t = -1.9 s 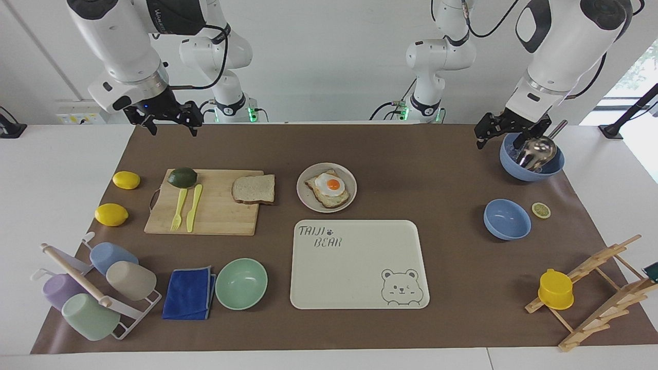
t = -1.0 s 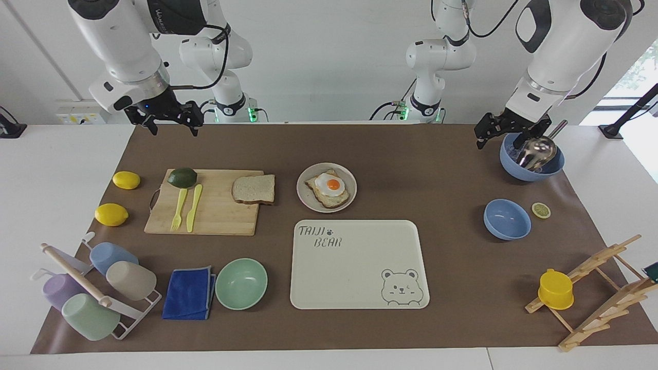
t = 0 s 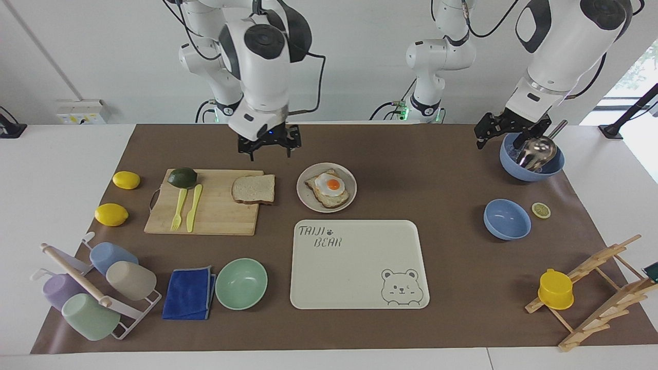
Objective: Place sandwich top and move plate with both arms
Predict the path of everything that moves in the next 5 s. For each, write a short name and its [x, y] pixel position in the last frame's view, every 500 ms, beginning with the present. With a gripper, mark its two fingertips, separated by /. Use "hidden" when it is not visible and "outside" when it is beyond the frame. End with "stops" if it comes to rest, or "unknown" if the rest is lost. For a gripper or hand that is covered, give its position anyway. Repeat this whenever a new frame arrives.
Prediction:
plain bread slice: [253, 189] [253, 189] [253, 189] [253, 189] [253, 189] [252, 189] [258, 189] [298, 186] [318, 184] stops
robot's right gripper: [279, 173]/[310, 173] [274, 190]/[301, 193] [259, 192]/[286, 196] [256, 188]/[280, 191] [254, 185]/[276, 188] [254, 185]/[272, 187] [270, 185]/[273, 185] [307, 170]/[310, 170] [327, 170]/[329, 170] [332, 169]/[345, 167] [295, 156]/[325, 155]

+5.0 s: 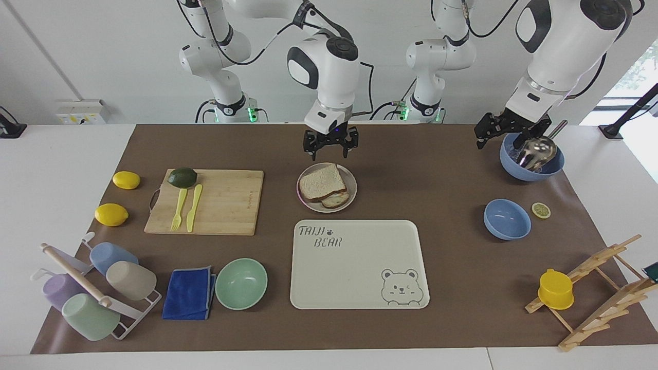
robot's left gripper: [481, 147]/[515, 146] [480, 147]/[514, 146] [480, 146]/[513, 146] [474, 146]/[508, 147] [441, 157]/[473, 159] [404, 174]/[433, 175] [366, 183]/[392, 185] [353, 183]/[376, 185] [346, 181]/[366, 183] [344, 183]/[359, 184] [347, 184]/[357, 185]
robot's right gripper: [288, 155]/[319, 154] [219, 142]/[253, 145] [166, 138]/[202, 139] [152, 144]/[189, 144] [161, 140]/[198, 138] [164, 141]/[201, 138] [154, 141]/[191, 140] [144, 141]/[181, 141] stops

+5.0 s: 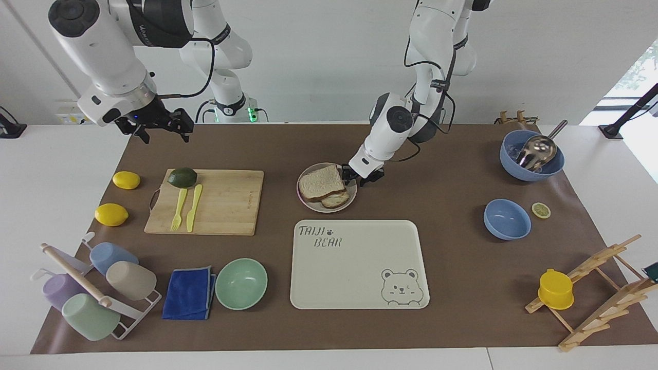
plain bread slice: [323, 184] [322, 184] [324, 185] [343, 195] [356, 225] [355, 252] [357, 257] stops
round beige plate: [327, 188] [327, 188] [329, 189] [349, 199] [363, 228] [362, 256] [363, 260] stops
bread slice with fried egg: [328, 189] [328, 189] [330, 191] [350, 201] [365, 231] [363, 258] [364, 262] stops
robot's left gripper: [347, 184]/[357, 185] [352, 185]/[353, 185] [366, 189]/[367, 189] [383, 190]/[384, 191] [395, 221]/[396, 221] [395, 253]/[396, 253] [394, 253]/[395, 253] [396, 253]/[411, 252] [455, 234]/[482, 232] [474, 205]/[506, 203] [492, 154]/[525, 152]

